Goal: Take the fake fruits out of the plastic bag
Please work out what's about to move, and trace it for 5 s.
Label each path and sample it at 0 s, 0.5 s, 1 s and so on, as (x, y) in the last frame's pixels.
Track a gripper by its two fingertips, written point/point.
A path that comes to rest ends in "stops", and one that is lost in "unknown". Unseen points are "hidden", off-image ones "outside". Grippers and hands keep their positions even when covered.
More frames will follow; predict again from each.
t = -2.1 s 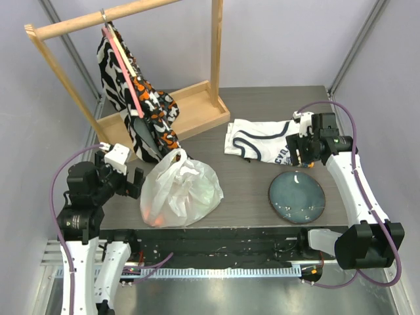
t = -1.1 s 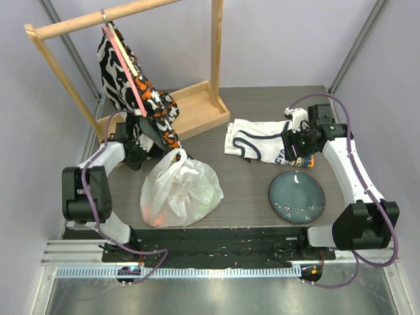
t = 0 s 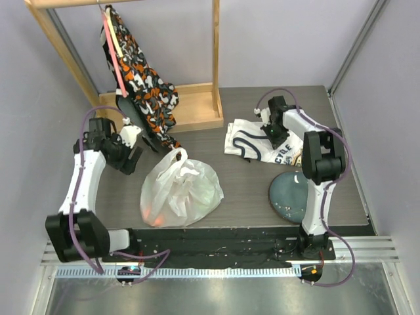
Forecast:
folded white printed shirt: (269, 142) (275, 123) (278, 110) stops
white plastic bag: (181, 190) (181, 190) (181, 190) (181, 190) (181, 189) (181, 188) (182, 187) (184, 181) (184, 179) (185, 175) (186, 171)
fake orange: (156, 218) (156, 218) (156, 218) (156, 218) (156, 218) (157, 218) (157, 217) (160, 215) (161, 215) (163, 212) (165, 209)
robot's left gripper: (119, 161)/(134, 170) (107, 135)/(128, 149) (152, 133)/(165, 149) (172, 153)/(177, 163) (183, 144)/(189, 146) (157, 132)/(167, 136) (158, 152)/(167, 155) (168, 151)/(177, 155) (179, 140)/(189, 142) (171, 139)/(182, 146) (192, 134)/(195, 135)
robot's right gripper: (275, 148)/(276, 148) (283, 115)/(283, 114) (238, 100)/(254, 91) (228, 153)/(236, 136) (215, 167)/(220, 147) (201, 177)/(202, 154) (190, 161)/(190, 161) (218, 139)/(218, 139) (218, 137)/(218, 137) (224, 130)/(224, 130) (225, 128)/(226, 128)

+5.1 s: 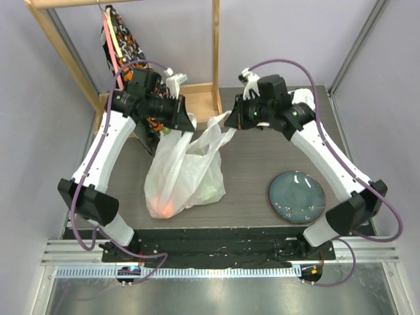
white plastic bag: (186, 170) (214, 103) (215, 123) (214, 144) (212, 147) (208, 153) (205, 157) (204, 159) (205, 161) stops
fake orange: (166, 209) (210, 128) (204, 141) (198, 158) (196, 156) (193, 158) (192, 160) stops
green fake pear: (209, 192) hidden hidden (236, 139) (236, 142) hidden hidden hidden hidden (226, 157) hidden
robot's left gripper: (194, 128)/(194, 128) (178, 74)/(178, 74) (178, 164)/(178, 164) (175, 166)/(175, 166) (168, 156)/(168, 156) (157, 169)/(157, 169) (156, 172)/(156, 172) (158, 170)/(158, 170) (159, 170)/(159, 170) (160, 168)/(160, 168) (164, 162)/(164, 162)
robot's right gripper: (227, 123)/(227, 123) (252, 66)/(252, 66) (260, 151)/(266, 151) (236, 110)/(250, 98) (211, 144)/(212, 143) (236, 163)/(236, 163) (227, 156)/(228, 154) (210, 165)/(219, 155) (223, 183)/(229, 171) (201, 165)/(202, 161) (201, 167)/(201, 167)

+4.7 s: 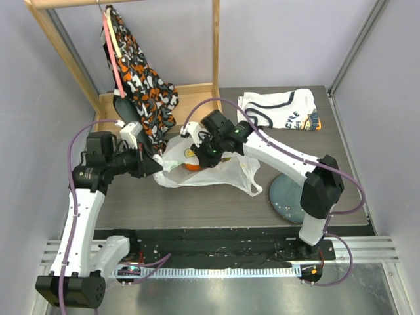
white plastic bag: (207, 163) (206, 163) (205, 153) (203, 149) (201, 146) (203, 145) (203, 143) stops
red fake apple: hidden (213, 157) (213, 152) (208, 149) (202, 145) (199, 143) (231, 150) (286, 160) (293, 175) (295, 186) (292, 185)
fake orange: (193, 163) (192, 163) (195, 160) (194, 158) (191, 156) stops
green fake pear: (226, 157) hidden hidden hidden hidden hidden hidden (225, 141) (225, 141) hidden hidden
robot's left gripper: (162, 166)/(162, 166) (164, 159)/(164, 159) (164, 156)/(164, 156) (165, 156)/(165, 156) (165, 156)/(165, 156) (166, 148)/(166, 148) (164, 138)/(164, 138) (163, 132)/(163, 132) (163, 133)/(163, 133) (162, 135)/(162, 135) (165, 135)/(165, 135)
robot's right gripper: (201, 167)/(202, 166) (202, 165)/(202, 165) (209, 157)/(218, 147) (206, 159)/(219, 147) (200, 152)/(212, 142) (199, 152)/(210, 141) (208, 167)/(213, 151) (284, 167)/(283, 146) (296, 183)/(291, 167) (299, 194)/(294, 179) (282, 181)/(281, 161)

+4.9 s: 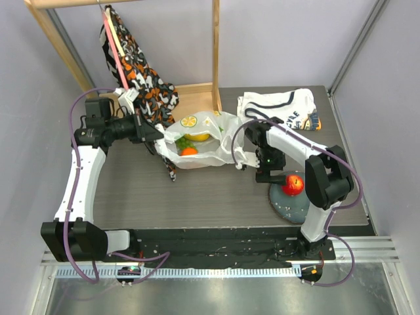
white plastic bag: (201, 140) (203, 144) (203, 147) (205, 158) (203, 161) (202, 163) (200, 165) stops
fake orange: (189, 154) (189, 156) (189, 156) (189, 159) (190, 161) (190, 162) (181, 167) (184, 164) (190, 162) stops
green fake pear: hidden (225, 142) hidden hidden hidden (226, 165) hidden hidden hidden hidden hidden
robot's left gripper: (163, 135)/(163, 135) (168, 143)/(168, 143) (164, 148)/(164, 148) (163, 155)/(163, 155) (164, 167)/(164, 167) (162, 162)/(162, 162) (162, 162)/(162, 162) (162, 158)/(162, 158) stops
robot's right gripper: (284, 185)/(284, 166) (260, 150)/(262, 131) (206, 155)/(206, 155) (222, 182)/(222, 182) (202, 174)/(208, 163) (186, 173)/(198, 158) (181, 174)/(193, 158) (183, 162)/(185, 157) (182, 165)/(187, 154) (184, 167)/(194, 151) (182, 166)/(191, 151)

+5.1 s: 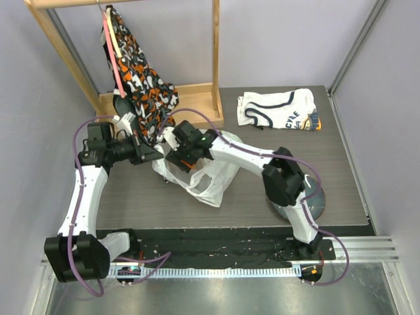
white plastic bag: (199, 166) (199, 165) (199, 165) (199, 165) (199, 165) (199, 165) (199, 165) (202, 164) (208, 161) stops
fake orange: (188, 159) (221, 134) (313, 161) (312, 171) (308, 181) (309, 187) (310, 188) hidden (310, 188) stops
robot's left gripper: (162, 155)/(162, 155) (162, 150)/(162, 150) (162, 149)/(162, 149) (162, 146)/(162, 146) (162, 146)/(162, 146) (163, 146)/(163, 146) (166, 148)/(166, 148) (164, 150)/(164, 150) (164, 156)/(164, 156) (173, 163)/(173, 163) (175, 151)/(175, 151)
robot's right gripper: (183, 167)/(191, 152) (222, 142)/(231, 125) (306, 163)/(322, 152) (304, 188)/(318, 177) (300, 188)/(313, 177) (300, 187)/(318, 173) (251, 141)/(262, 127) (188, 157)/(191, 153) (219, 169)/(223, 165) (230, 160)/(235, 155) (213, 174)/(222, 157)

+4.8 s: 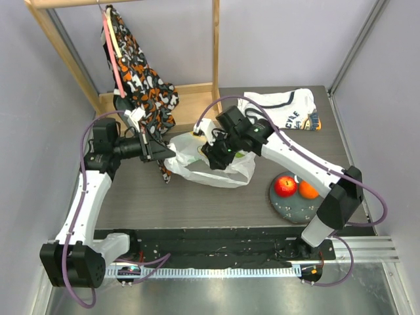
white plastic bag: (210, 159) (211, 159) (214, 154) (223, 142) (226, 151) (225, 155) (223, 155) (222, 153) (222, 147) (221, 142) (221, 138)
yellow fake banana: hidden hidden hidden (204, 140) hidden hidden hidden hidden hidden (218, 145) (216, 143)
robot's left gripper: (175, 153)/(175, 153) (176, 150)/(176, 150) (177, 143)/(177, 143) (180, 117)/(180, 117) (186, 168)/(186, 168) (187, 164)/(187, 164) (187, 162)/(187, 162) (187, 159)/(187, 159) (187, 162)/(187, 162) (193, 156)/(193, 156) (195, 151)/(195, 151)
robot's right gripper: (212, 167)/(216, 159) (219, 168)/(227, 149) (233, 157)/(233, 157) (269, 95)/(269, 95) (262, 146)/(276, 138) (215, 149)/(218, 141) (214, 162)/(215, 159) (216, 156)/(217, 155) (240, 146)/(246, 141) (234, 144)/(249, 131) (241, 132)/(244, 129)

